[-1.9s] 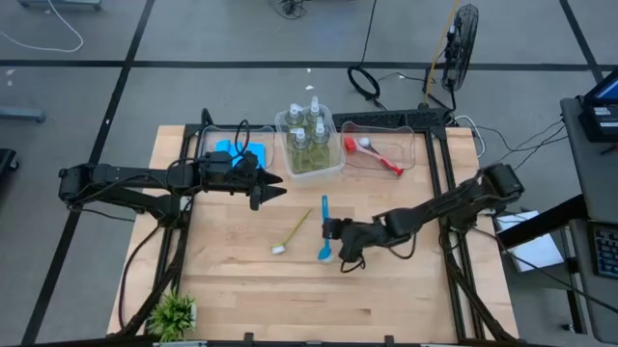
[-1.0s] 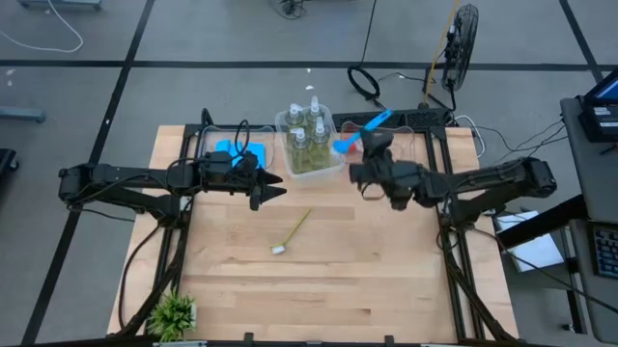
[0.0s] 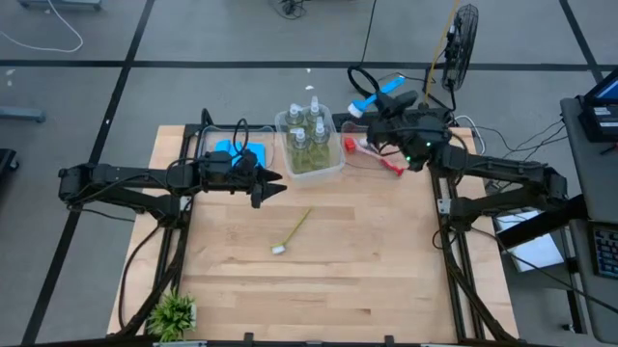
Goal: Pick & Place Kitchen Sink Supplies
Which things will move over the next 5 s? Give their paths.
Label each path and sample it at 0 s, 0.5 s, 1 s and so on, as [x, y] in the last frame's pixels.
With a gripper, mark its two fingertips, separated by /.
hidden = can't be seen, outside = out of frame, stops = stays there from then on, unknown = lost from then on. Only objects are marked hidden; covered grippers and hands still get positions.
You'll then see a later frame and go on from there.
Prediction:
blue dish brush: [374, 97] [382, 99] [383, 105] [384, 111] [384, 120] [380, 131] [378, 138] [376, 145] [375, 148] stops
robot's left gripper: [283, 177]/[286, 187] [280, 169]/[286, 178] [278, 163]/[285, 172] [278, 162]/[285, 172] [278, 163]/[285, 172] [278, 163]/[285, 172] [278, 163]/[285, 172] [278, 163]/[285, 172] [278, 163]/[285, 172] [278, 163]/[285, 172] [281, 172]/[287, 183]
robot's right gripper: [377, 93]/[377, 93] [377, 96]/[378, 96] [373, 112]/[373, 111] [384, 118]/[384, 117] [387, 131]/[387, 131] [385, 139]/[385, 138] [381, 145]/[381, 144] [379, 150]/[379, 149] [380, 150]/[380, 148] [388, 141]/[388, 134] [388, 135]/[390, 127]

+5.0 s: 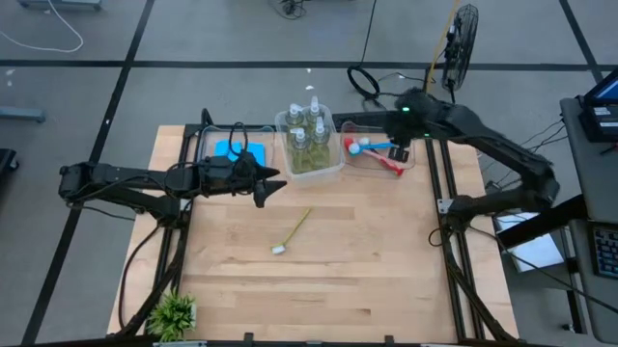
yellow-green dish brush: [291, 233] [291, 233] [291, 233] [291, 233] [291, 233] [291, 233] [289, 231] [287, 239] [302, 224] [319, 198] [322, 197]
robot's left gripper: [281, 172]/[287, 183] [283, 190]/[287, 201] [281, 198]/[287, 207] [286, 214]/[295, 225] [287, 224]/[296, 237] [283, 224]/[292, 236] [280, 230]/[287, 239] [285, 245]/[286, 245] [305, 228]/[305, 228] [322, 203]/[322, 203] [322, 204]/[323, 205]
robot's right gripper: [388, 135]/[390, 127] [403, 136]/[406, 128] [412, 137]/[415, 129] [409, 137]/[412, 129] [407, 137]/[410, 129] [407, 137]/[410, 129] [407, 137]/[410, 129] [407, 137]/[410, 129] [400, 158]/[399, 150] [382, 172]/[380, 164] [362, 174]/[360, 166]

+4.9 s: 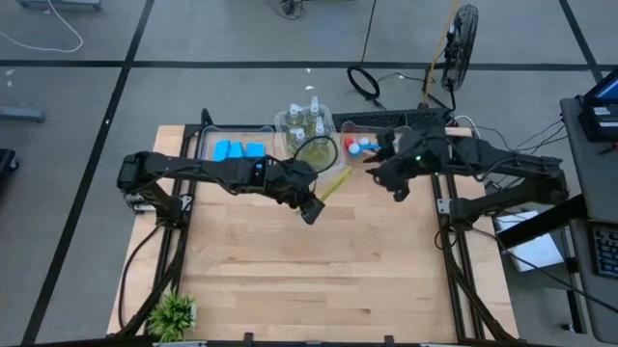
yellow-green dish brush: [323, 197] [320, 199] [322, 202] [324, 206] [324, 207] [324, 208] [324, 208] [325, 206] [327, 195] [341, 174] [366, 142]
robot's left gripper: [322, 203]/[323, 204] [320, 204]/[321, 205] [320, 205]/[321, 206] [326, 209]/[327, 210] [327, 212]/[328, 213] [327, 212]/[328, 213] [327, 211]/[327, 212] [328, 210]/[330, 212] [331, 196]/[335, 202] [305, 176]/[313, 188] [289, 172]/[298, 185]
robot's right gripper: [366, 171]/[364, 163] [349, 178]/[345, 172] [342, 188]/[338, 182] [340, 199]/[335, 193] [340, 200]/[338, 197] [340, 202]/[338, 199] [340, 203]/[339, 201] [339, 200]/[339, 200] [342, 195]/[341, 194] [357, 174]/[357, 173] [380, 142]/[380, 141]

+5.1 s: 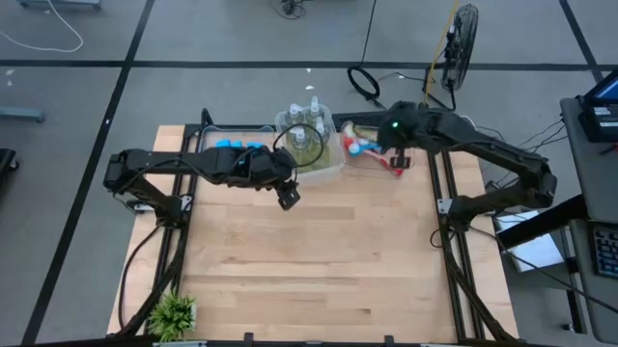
yellow-green dish brush: [372, 135] [371, 134] [371, 142] [373, 147] [373, 148] [376, 149] stops
robot's left gripper: [288, 170]/[297, 183] [287, 169]/[295, 181] [287, 169]/[296, 182] [288, 171]/[296, 184] [288, 171]/[296, 184] [289, 175]/[297, 188] [289, 176]/[296, 190] [285, 167]/[292, 181] [266, 168]/[272, 181] [257, 177]/[261, 189] [255, 190]/[258, 202]
robot's right gripper: [389, 134]/[389, 134] [401, 136]/[401, 135] [389, 143]/[389, 143] [388, 146]/[388, 146] [387, 149]/[388, 145] [388, 150]/[389, 143] [398, 133]/[400, 125] [409, 119]/[414, 111] [400, 153]/[402, 146] [400, 171]/[401, 166] [394, 185]/[393, 180]

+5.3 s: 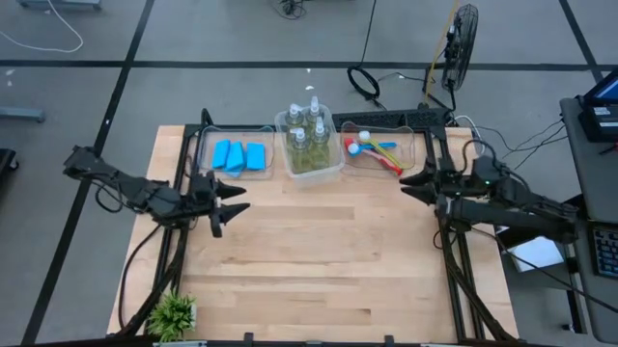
robot's left gripper: [248, 191]/[250, 204] [244, 194]/[246, 208] [243, 190]/[245, 203] [228, 180]/[230, 193] stops
robot's right gripper: [400, 189]/[399, 182] [415, 192]/[413, 185] [406, 195]/[404, 188] [405, 194]/[404, 188] [390, 196]/[390, 191] [386, 197]/[385, 191] [385, 203]/[385, 196] stops

